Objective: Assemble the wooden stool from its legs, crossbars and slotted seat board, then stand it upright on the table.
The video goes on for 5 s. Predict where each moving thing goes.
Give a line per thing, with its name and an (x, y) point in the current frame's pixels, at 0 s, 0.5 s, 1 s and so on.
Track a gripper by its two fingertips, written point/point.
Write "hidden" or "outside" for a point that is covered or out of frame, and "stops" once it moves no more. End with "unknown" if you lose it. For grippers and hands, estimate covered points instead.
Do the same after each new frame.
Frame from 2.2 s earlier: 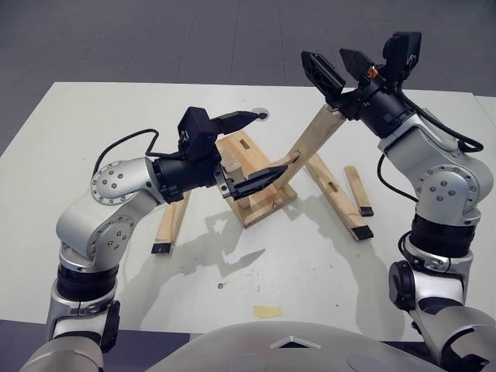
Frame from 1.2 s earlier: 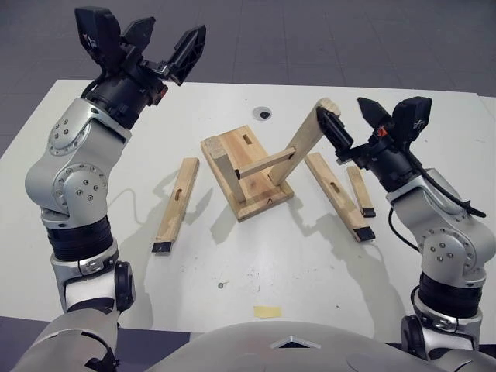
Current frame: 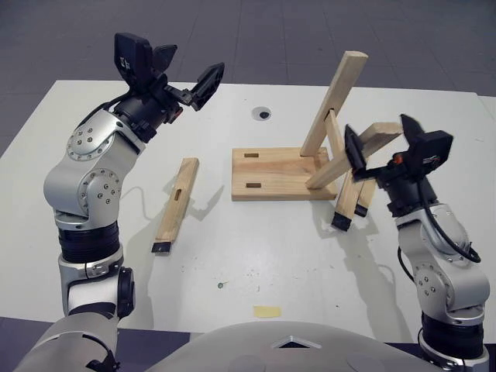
partly assembled wooden stool: (311, 148) (313, 146) (308, 149) (283, 157) (269, 161) (269, 159) stops
left gripper: (177, 46)/(224, 63) (183, 61)/(227, 76) (186, 66)/(230, 82) (196, 76)/(238, 92) (192, 109)/(228, 131) (197, 147)/(223, 178) (215, 159)/(234, 195) (205, 154)/(226, 188) (199, 156)/(220, 189) (201, 159)/(221, 192) (203, 160)/(224, 194)
right gripper: (347, 125)/(401, 115) (346, 136)/(382, 126) (345, 140)/(367, 134) (325, 121)/(343, 109) (347, 98)/(375, 97) (352, 80)/(392, 93) (339, 96)/(382, 109) (378, 155)/(424, 170) (363, 190)/(409, 201) (352, 196)/(399, 204) (358, 197)/(406, 205)

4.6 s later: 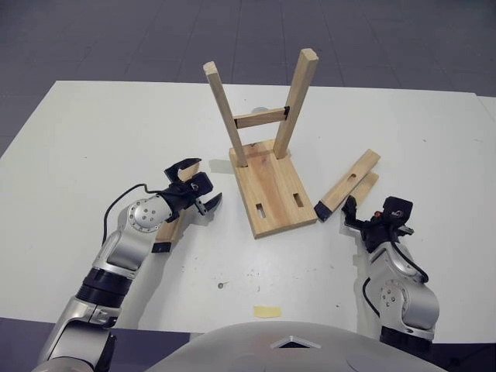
short wooden crossbar: (361, 194) (361, 194) (362, 194) (363, 194) (371, 187) (390, 168) (409, 149) (362, 111) (270, 59) (267, 88) (228, 107)
left gripper: (201, 160)/(222, 193) (204, 160)/(224, 194) (205, 160)/(225, 194) (206, 160)/(226, 194) (203, 152)/(226, 184) (194, 132)/(224, 159) (185, 112)/(222, 134) (220, 79)/(256, 89) (285, 39)/(313, 29) (261, 37)/(277, 33) (218, 66)/(233, 61)
right gripper: (350, 195)/(398, 203) (360, 198)/(408, 205) (357, 199)/(403, 207) (354, 201)/(398, 208) (360, 194)/(399, 200) (379, 175)/(410, 180) (398, 156)/(421, 160) (356, 128)/(377, 125) (274, 94)/(295, 79) (264, 113)/(283, 100) (280, 118)/(311, 105)

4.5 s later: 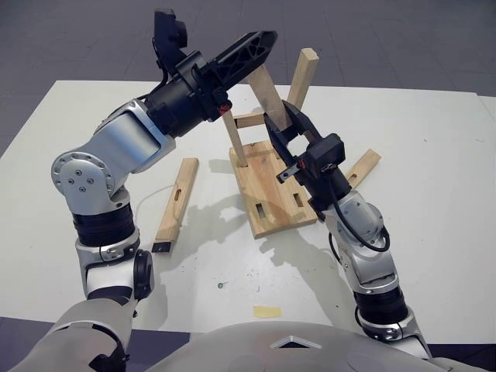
slotted wooden leg: (177, 205) (177, 205) (177, 205) (177, 205) (180, 205) (181, 205) (182, 204) (182, 201) (178, 198) (175, 194) (174, 193)
short wooden crossbar: (267, 88) (228, 107) (190, 126) (151, 146) (157, 161) (161, 171) (166, 172) (171, 171) (168, 171) (164, 167) (164, 165)
left gripper: (261, 37)/(277, 33) (218, 66)/(233, 61) (175, 94)/(189, 90) (132, 122)/(145, 119) (138, 138)/(151, 135) (143, 149)/(155, 146) (149, 151)/(161, 149) (157, 152)/(169, 150) (153, 153)/(166, 151) (154, 137)/(171, 137) (155, 105)/(187, 111)
right gripper: (264, 113)/(283, 100) (280, 118)/(311, 105) (296, 123)/(339, 109) (312, 128)/(367, 114) (313, 130)/(369, 118) (313, 133)/(369, 121) (309, 137)/(363, 124) (304, 136)/(359, 123) (304, 134)/(359, 121) (305, 135)/(359, 123) (303, 137)/(355, 125)

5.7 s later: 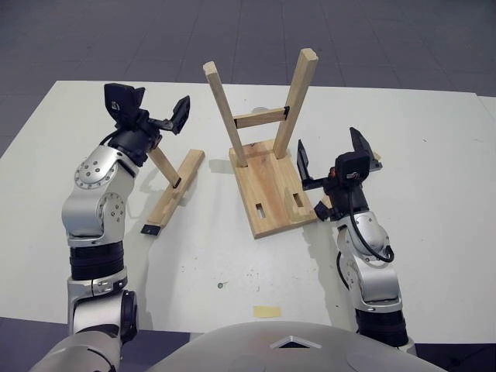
slotted wooden leg: (174, 193) (174, 193) (174, 192) (174, 192) (174, 192) (174, 191) (174, 191) (179, 187) (138, 65) (229, 9) (287, 58)
short wooden crossbar: (164, 165) (164, 165) (164, 165) (164, 165) (164, 164) (163, 163) (163, 163) (168, 163) (105, 40) hidden (240, 68)
left gripper: (145, 88)/(188, 96) (107, 37)/(159, 43) (143, 91)/(185, 99) (150, 96)/(191, 108) (135, 72)/(181, 84) (132, 111)/(173, 125) (154, 185)/(184, 197) (159, 196)/(178, 207) (120, 94)/(148, 97) (200, 8)/(228, 41) (236, 77)/(254, 106)
right gripper: (299, 139)/(350, 127) (298, 138)/(350, 126) (299, 140)/(350, 126) (297, 140)/(349, 127) (296, 140)/(348, 128) (297, 143)/(349, 133) (296, 144)/(347, 134) (297, 143)/(348, 133) (323, 112)/(378, 107) (349, 0)/(374, 4) (333, 5)/(350, 21)

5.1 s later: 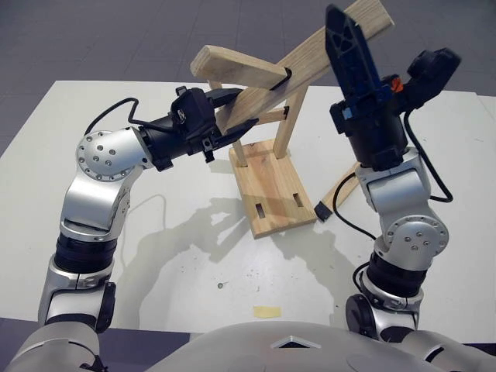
partly assembled wooden stool: (270, 156) (270, 156) (270, 156) (270, 156) (274, 154) (284, 148) (287, 144) (265, 142) (265, 141) (268, 139) (269, 139)
slotted wooden leg: (299, 68) (298, 74) (352, 111) (355, 152) (356, 153) (354, 151) (348, 149) (329, 146) (330, 146) (330, 149) (331, 150)
slotted wooden leg: (347, 185) (347, 185) (347, 185) (348, 185) (352, 184) (360, 180) (366, 177) stops
short wooden crossbar: (240, 68) (248, 74) (315, 102) (318, 157) (317, 161) (312, 162) (303, 162) (287, 161) stops
left gripper: (243, 91)/(259, 119) (244, 95)/(258, 122) (205, 85)/(231, 125) (138, 65)/(190, 81) (142, 85)/(193, 96) (152, 93)/(203, 106) (164, 99)/(213, 116) (178, 100)/(226, 120) (187, 100)/(233, 120) (192, 99)/(238, 118) (168, 91)/(217, 103)
right gripper: (329, 5)/(346, 25) (322, 35)/(336, 45) (377, 83)/(388, 91) (367, 125)/(380, 130) (363, 127)/(378, 130) (356, 127)/(374, 129) (346, 127)/(366, 127) (344, 99)/(367, 99) (413, 0)/(451, 0) (446, 0)/(479, 0) (408, 48)/(454, 60)

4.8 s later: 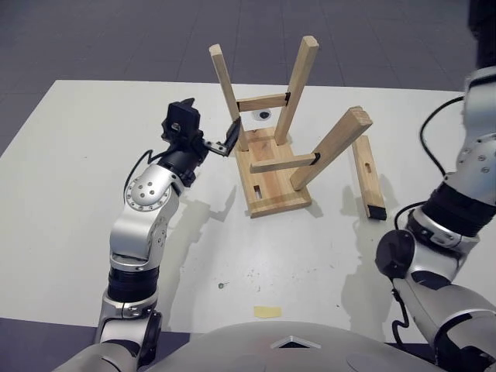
slotted wooden leg: (367, 177) (367, 177) (367, 177) (399, 96) (430, 16) (281, 25) (310, 20) (276, 38) (261, 51) (244, 31) (219, 9)
left gripper: (195, 98)/(240, 116) (167, 96)/(216, 108) (172, 106)/(219, 117) (150, 53)/(200, 59) (128, 0)/(180, 0) (182, 0)/(213, 0) (206, 15)/(249, 17) (223, 4)/(265, 4) (219, 0)/(244, 0) (186, 0)/(208, 0) (139, 0)/(163, 0)
right gripper: (465, 0)/(494, 0) (359, 168)/(408, 157) (354, 191)/(384, 188) (382, 104)/(417, 98) (411, 17)/(450, 8) (279, 67)/(314, 32) (293, 42)/(333, 14) (271, 78)/(305, 47) (264, 98)/(294, 67) (269, 90)/(301, 55) (298, 60)/(338, 31)

